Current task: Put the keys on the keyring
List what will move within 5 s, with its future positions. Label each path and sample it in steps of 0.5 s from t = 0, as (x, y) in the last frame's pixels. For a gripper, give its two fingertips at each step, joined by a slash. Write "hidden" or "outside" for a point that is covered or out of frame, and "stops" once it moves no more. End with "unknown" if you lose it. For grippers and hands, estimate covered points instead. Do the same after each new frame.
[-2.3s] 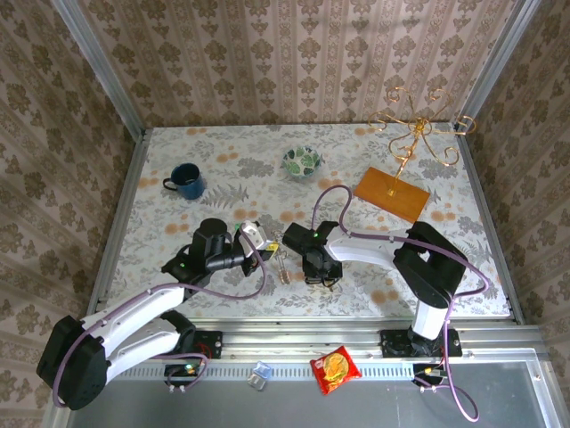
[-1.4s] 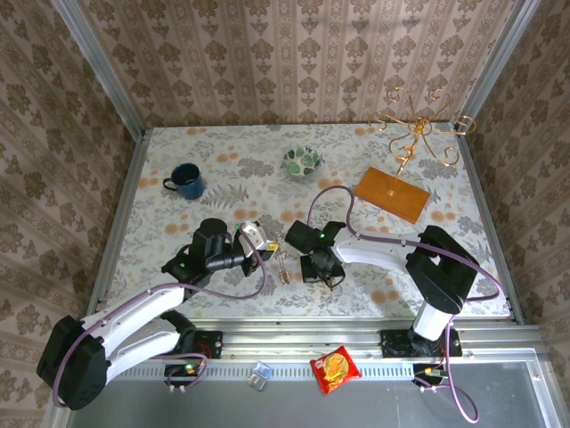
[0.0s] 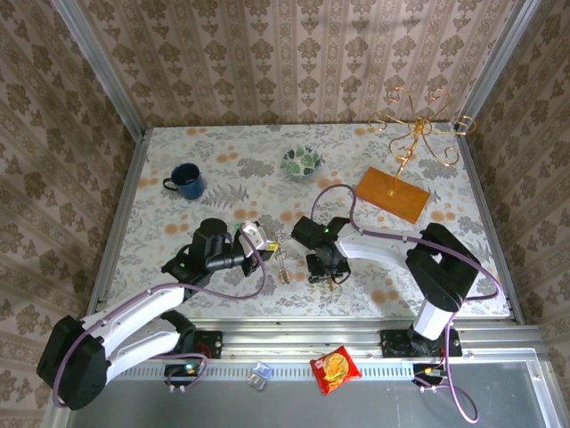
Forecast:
robot's right gripper: (320, 276)/(330, 275) (322, 273)/(331, 272) (326, 274)/(330, 273) (325, 270)/(333, 269) stops

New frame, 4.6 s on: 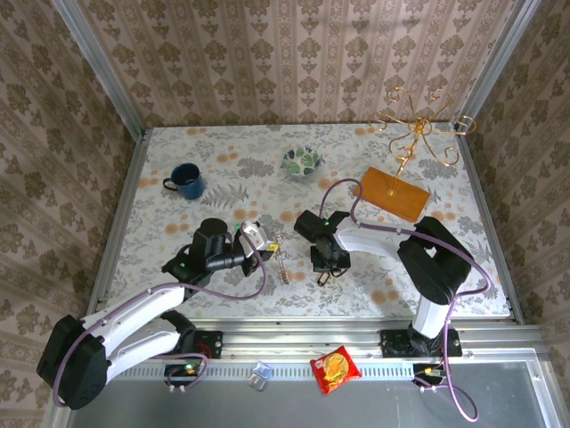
key with black tag: (326, 277) (325, 275) (316, 264) (297, 253) (289, 251) hidden hidden (316, 270) (316, 270) (316, 270) (310, 265)
robot's right gripper: (327, 268)/(331, 268) (329, 268)/(329, 268) (320, 254)/(320, 254) (296, 247)/(296, 247) (300, 233)/(300, 233) (315, 258)/(315, 258) (313, 264)/(315, 263) (313, 264)/(316, 262) (314, 265)/(315, 264) (314, 265)/(315, 264) (313, 259)/(313, 259)

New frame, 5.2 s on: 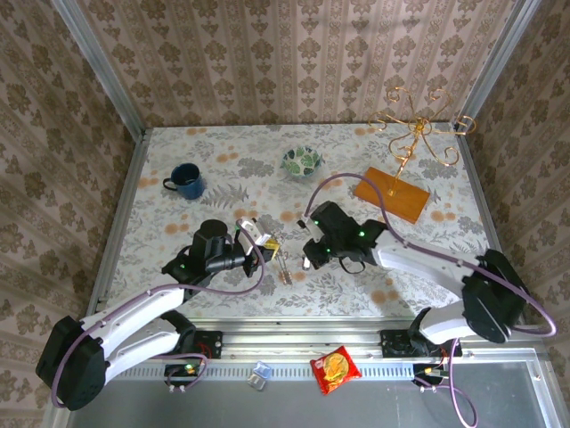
key with black tag: (306, 261) (300, 257) (293, 253) (288, 251) (288, 251) (288, 250) (289, 248) (289, 246) (290, 249) (292, 253) (294, 254)
robot's right gripper: (308, 251)/(308, 251) (297, 244)/(297, 244) (290, 239)/(290, 239) (289, 243)/(289, 242) (286, 242)/(286, 242) (287, 240)/(287, 240) (290, 236)/(290, 236) (289, 238)/(289, 238) (294, 235)/(300, 231) (292, 239)/(293, 230) (292, 249)/(293, 240)

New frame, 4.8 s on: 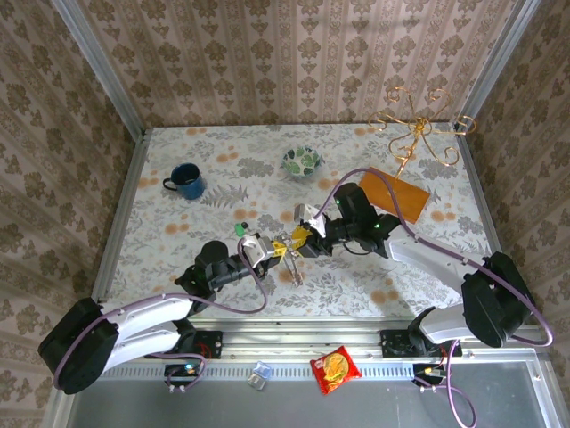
robot's right gripper: (292, 247)/(293, 238) (291, 252)/(292, 245) (291, 249)/(291, 249) (290, 249)/(290, 249) (290, 253)/(290, 250) (293, 252)/(294, 244) (290, 249)/(291, 246) (292, 250)/(292, 250) (291, 254)/(291, 254) (296, 255)/(296, 248) (296, 252)/(297, 245)

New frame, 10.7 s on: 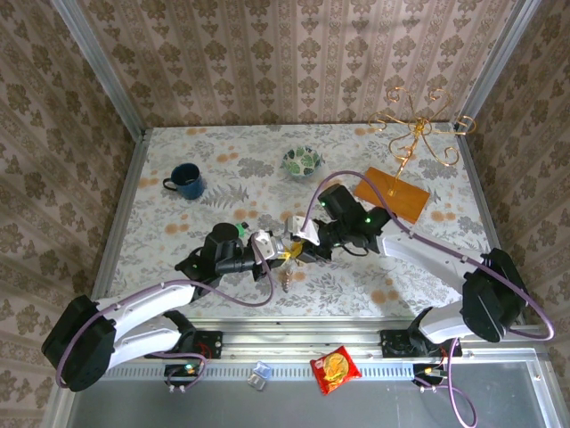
large metal keyring with clips: (289, 266) (293, 265) (296, 264) (295, 264) (292, 265) (298, 265) (302, 266) (300, 265) stops

